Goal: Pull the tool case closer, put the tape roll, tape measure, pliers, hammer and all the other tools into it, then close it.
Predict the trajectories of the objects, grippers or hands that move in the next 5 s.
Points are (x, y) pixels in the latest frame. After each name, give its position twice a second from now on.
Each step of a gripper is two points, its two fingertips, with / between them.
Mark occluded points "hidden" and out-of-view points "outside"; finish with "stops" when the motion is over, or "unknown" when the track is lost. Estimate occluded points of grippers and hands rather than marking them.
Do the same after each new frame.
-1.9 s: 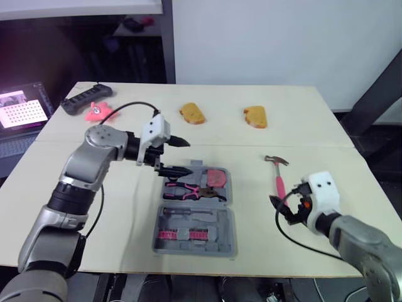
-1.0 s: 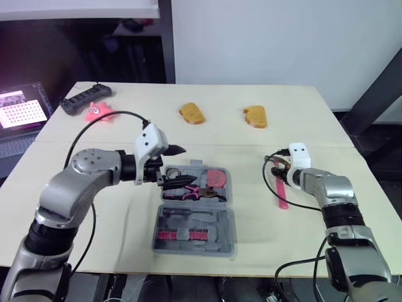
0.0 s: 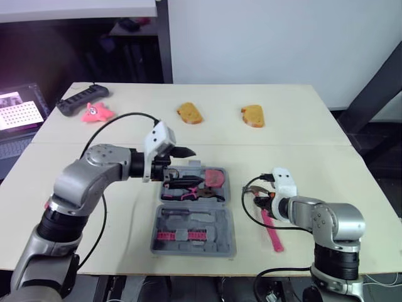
pink-handled hammer: (266, 216) (264, 218) (264, 218) (265, 216) (269, 206) (268, 201) (268, 196) (264, 194) (263, 192) stops
left gripper: (196, 154)/(205, 180) (189, 153)/(197, 179) (185, 154)/(194, 180) (181, 155)/(192, 181) (184, 152)/(194, 179) (187, 155)/(196, 182) stops
right gripper: (263, 198)/(254, 201) (281, 181)/(266, 196) (266, 190)/(264, 195) (259, 196)/(266, 195) (276, 193)/(280, 198) (273, 193)/(269, 197) (270, 193)/(258, 196) (276, 201)/(261, 208) (274, 201)/(266, 204) (272, 199)/(266, 202) (271, 197)/(264, 200)

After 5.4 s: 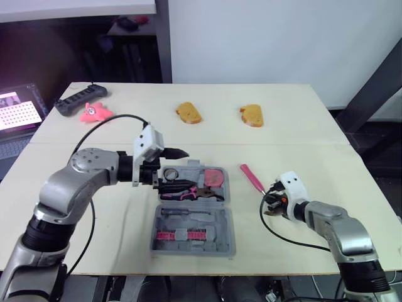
pink-handled hammer: (261, 189) (236, 184) (202, 208) (193, 221) (189, 223) stops
pink-handled screwdriver: hidden hidden (60, 186) (58, 187) (56, 188) (53, 189) stops
left gripper: (189, 155)/(197, 183) (158, 175)/(164, 206) (124, 200)/(132, 231) (113, 210)/(123, 242) (113, 213)/(122, 245) (119, 212)/(127, 244) (126, 208)/(133, 240) (131, 203)/(135, 237) (129, 204)/(134, 238) (128, 205)/(134, 239) (113, 208)/(122, 237)
right gripper: (270, 195)/(263, 198) (248, 185)/(244, 190) (215, 203)/(214, 210) (207, 217)/(206, 224) (204, 219)/(203, 225) (202, 218)/(199, 226) (198, 216)/(193, 223) (187, 213)/(184, 217) (186, 215)/(184, 219) (186, 217)/(184, 220) (191, 209)/(189, 215)

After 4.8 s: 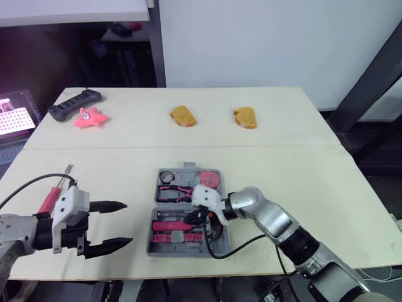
pink-handled screwdriver: (53, 191) (53, 191) (53, 191) (53, 191) (55, 189) (54, 190) (54, 189) (75, 182) (104, 181) (119, 196) (125, 201)
left gripper: (128, 206)/(133, 239) (90, 211)/(105, 233) (53, 217)/(76, 228) (15, 222)/(48, 222) (8, 222)/(36, 219) (43, 180)/(55, 177) (52, 186)/(67, 183) (73, 179)/(83, 180) (105, 175)/(115, 178) (119, 189)/(133, 193) (125, 193)/(138, 200)
right gripper: (185, 218)/(183, 221) (200, 196)/(197, 206) (215, 173)/(211, 191) (231, 150)/(225, 176) (194, 155)/(198, 185) (197, 154)/(196, 185) (209, 145)/(204, 175) (213, 144)/(207, 173) (213, 145)/(206, 173) (213, 144)/(204, 172) (218, 149)/(210, 177)

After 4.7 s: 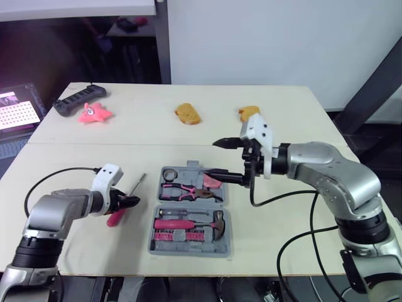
pink-handled screwdriver: (124, 202) (125, 200) (126, 198) (140, 211) (169, 240) (178, 239) (186, 240) (189, 242) (190, 244) stops
left gripper: (124, 194)/(140, 199) (126, 193)/(137, 200) (128, 191)/(135, 200) (142, 205)/(145, 216) (170, 236)/(171, 246) (177, 235)/(179, 246) (184, 237)/(186, 246) (187, 238)/(189, 248) (185, 239)/(189, 253) (184, 236)/(188, 247) (182, 231)/(184, 236)
right gripper: (212, 144)/(203, 172) (222, 152)/(215, 180) (232, 159)/(227, 189) (242, 174)/(237, 205) (249, 197)/(244, 230) (246, 204)/(241, 238) (244, 210)/(239, 244) (243, 212)/(238, 247) (242, 211)/(238, 246) (241, 209)/(237, 243) (238, 207)/(235, 238)

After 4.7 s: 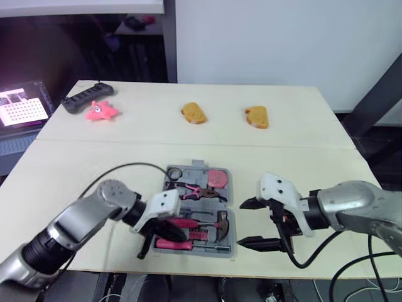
pink-handled hammer: (193, 224) (193, 224) (193, 224) (193, 224) (193, 224) (193, 224) (195, 229) (197, 238) stops
pink-handled screwdriver: (191, 246) (191, 246) (191, 246) (191, 246) (191, 246) (191, 246) (192, 251) (194, 261) stops
grey tool case: (195, 211) (195, 211) (195, 211) (195, 211) (195, 211) (195, 211) (195, 214) (197, 222) (198, 224) stops
black tape roll: (174, 174) (174, 174) (174, 174) (174, 174) (174, 175) (174, 175) (172, 178) (174, 184) (174, 185) (174, 185) (171, 186)
pink tape measure: (217, 178) (217, 178) (216, 179) (216, 179) (216, 180) (216, 180) (216, 181) (218, 187) stops
pink and black pliers: (195, 193) (195, 193) (194, 193) (194, 193) (194, 193) (194, 193) (194, 196) (196, 203) stops
left gripper: (184, 235)/(187, 241) (180, 228)/(182, 233) (176, 221)/(177, 226) (172, 214)/(172, 218) (168, 207)/(167, 210) (166, 202)/(164, 204) (166, 206)/(164, 208) (167, 214)/(165, 216) (161, 214)/(159, 216) (179, 235)/(178, 238) (188, 248)/(187, 251)
right gripper: (239, 207)/(236, 242) (237, 207)/(235, 235) (235, 207)/(233, 228) (233, 207)/(232, 222) (231, 208)/(230, 215) (227, 207)/(227, 210) (225, 208)/(225, 210) (227, 216)/(227, 218) (234, 218)/(234, 224) (238, 198)/(230, 205) (224, 183)/(218, 188)

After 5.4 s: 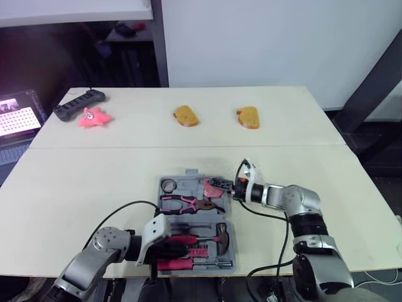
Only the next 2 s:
grey tool case: (193, 225) (193, 223) (193, 231) (194, 240) (194, 245)
left gripper: (189, 250)/(188, 253) (190, 249)/(190, 252) (158, 235)/(157, 238) (125, 221)/(124, 223) (106, 212)/(104, 214)
right gripper: (211, 180)/(209, 182) (207, 171)/(205, 172) (223, 185)/(223, 195) (239, 200)/(241, 219) (249, 208)/(252, 233)

